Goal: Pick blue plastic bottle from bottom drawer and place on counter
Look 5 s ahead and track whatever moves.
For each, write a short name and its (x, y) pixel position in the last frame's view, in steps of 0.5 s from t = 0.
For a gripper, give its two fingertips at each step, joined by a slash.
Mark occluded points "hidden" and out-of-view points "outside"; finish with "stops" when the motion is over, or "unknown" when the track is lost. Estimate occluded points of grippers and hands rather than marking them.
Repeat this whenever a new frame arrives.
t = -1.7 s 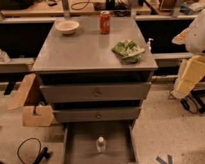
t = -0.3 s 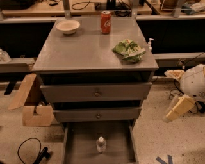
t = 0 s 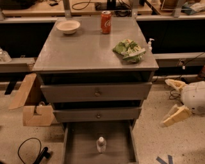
robot gripper: (166, 81)/(161, 125) (160, 90)/(157, 133) (151, 98)/(148, 139) (141, 105)/(137, 143) (130, 112)/(126, 147) (123, 117)/(120, 150) (120, 119)/(117, 151) (116, 120)/(114, 150) (111, 123)/(108, 152) (108, 125)/(106, 154) (103, 129)/(102, 154)

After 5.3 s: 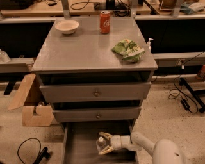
clear plastic bottle with white cap: (101, 145) (100, 147) (100, 146) (101, 141) (104, 131) (104, 109) (103, 88) (100, 73) (100, 70) (97, 58) (92, 40)
robot gripper: (99, 133)/(99, 154) (96, 138)/(96, 153) (96, 138)/(95, 151) (98, 132)/(97, 146) (101, 120)/(102, 136) (102, 97)/(102, 113) (100, 76)/(98, 90) (96, 61)/(92, 74) (95, 58)/(91, 71) (92, 46)/(87, 57) (87, 30)/(81, 37)

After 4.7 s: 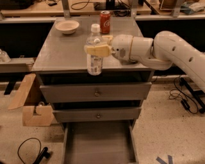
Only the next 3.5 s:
clear plastic bottle with white cap: (95, 51) (90, 34) (87, 30) (84, 31) (81, 32) (82, 31) (83, 30) (83, 29)
robot gripper: (89, 40)/(85, 49) (86, 25)/(80, 31) (83, 21)/(76, 25) (80, 21)/(74, 26) (78, 22)/(71, 27) (79, 22)/(71, 26) (81, 21)/(70, 28) (82, 20)/(67, 31)

